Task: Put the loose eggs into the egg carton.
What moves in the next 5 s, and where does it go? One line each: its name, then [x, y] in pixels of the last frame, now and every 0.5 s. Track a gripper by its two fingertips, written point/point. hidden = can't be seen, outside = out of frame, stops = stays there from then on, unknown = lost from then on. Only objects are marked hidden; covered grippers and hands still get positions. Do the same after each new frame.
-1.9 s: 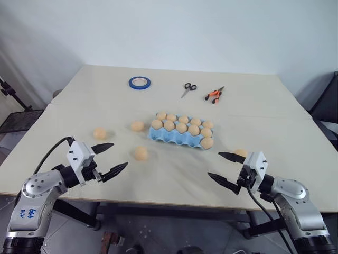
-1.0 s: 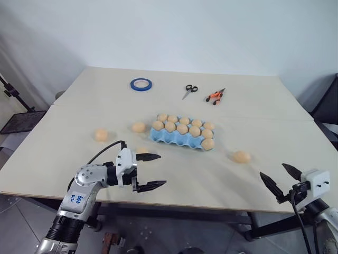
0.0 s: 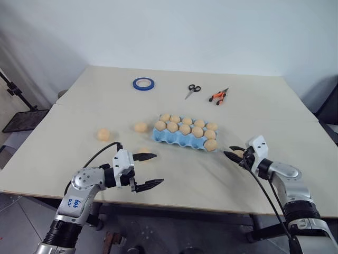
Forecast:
brown egg: [240, 156] [221, 150] [203, 144] [197, 141] [198, 142] [198, 142] [202, 142] [202, 142] [202, 142] [203, 143] [205, 143]
brown egg: [144, 155] [144, 155] [143, 155] [143, 156] [144, 156] [144, 157] [154, 146] [166, 143] [178, 142] [189, 141] [191, 141]
brown egg: [140, 127] [140, 127] [139, 127] [140, 127] [141, 128] [140, 128] [145, 127] [146, 127] [146, 127] [147, 127] [149, 126]
brown egg: [104, 134] [102, 135] [101, 136] [102, 135] [103, 135] [103, 135] [109, 132] [110, 132] [109, 133] [110, 133] [112, 132]
left gripper: [157, 156]/[164, 179] [142, 150]/[153, 171] [128, 145]/[142, 163] [123, 143]/[138, 159] [125, 143]/[140, 158] [135, 143]/[149, 156] [151, 138]/[161, 149] [147, 139]/[157, 151] [138, 141]/[148, 156] [120, 145]/[133, 160] [109, 142]/[127, 150]
right gripper: [229, 147]/[223, 151] [213, 135]/[205, 144] [197, 123]/[187, 137] [196, 128]/[185, 145] [208, 147]/[200, 169] [215, 162]/[208, 186] [213, 160]/[204, 182] [213, 156]/[203, 178] [214, 152]/[202, 173] [212, 150]/[200, 170] [210, 150]/[198, 168]

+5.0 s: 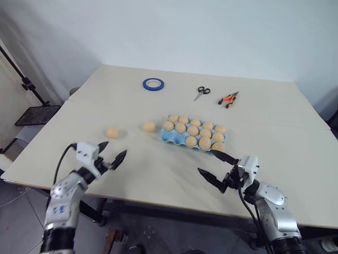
brown egg: [149, 126] [145, 126] [145, 126] [148, 126] [171, 129] [176, 137] stops
brown egg: [112, 132] [109, 133] [108, 133] [109, 133] [112, 133] [110, 133] [109, 133] [111, 133] [109, 133] [116, 131] [153, 122]
left gripper: [109, 142]/[127, 150] [137, 116]/[153, 122] [137, 120]/[151, 125] [142, 124]/[154, 128] [167, 125]/[176, 133] [163, 127]/[174, 141] [113, 135]/[127, 148] [81, 149]/[101, 155] [97, 119]/[116, 122] [111, 126]/[126, 130] [147, 117]/[159, 125]
right gripper: [210, 150]/[198, 168] [213, 146]/[199, 162] [216, 147]/[201, 163] [218, 147]/[201, 163] [216, 145]/[200, 161] [217, 145]/[201, 162] [215, 147]/[200, 165] [212, 149]/[200, 168] [210, 148]/[199, 168] [210, 147]/[198, 167] [211, 146]/[199, 165]

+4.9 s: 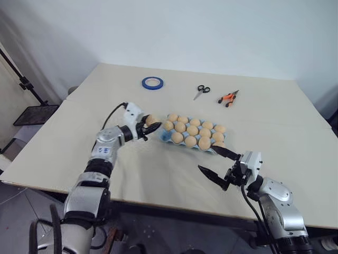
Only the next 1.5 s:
brown egg: [152, 121] [155, 126] [159, 131] [163, 134]
left gripper: [149, 115]/[162, 123] [137, 125]/[148, 136] [124, 134]/[135, 149] [112, 149]/[123, 165]
right gripper: [210, 146]/[198, 165] [216, 145]/[203, 163] [222, 143]/[208, 160] [228, 143]/[213, 159]

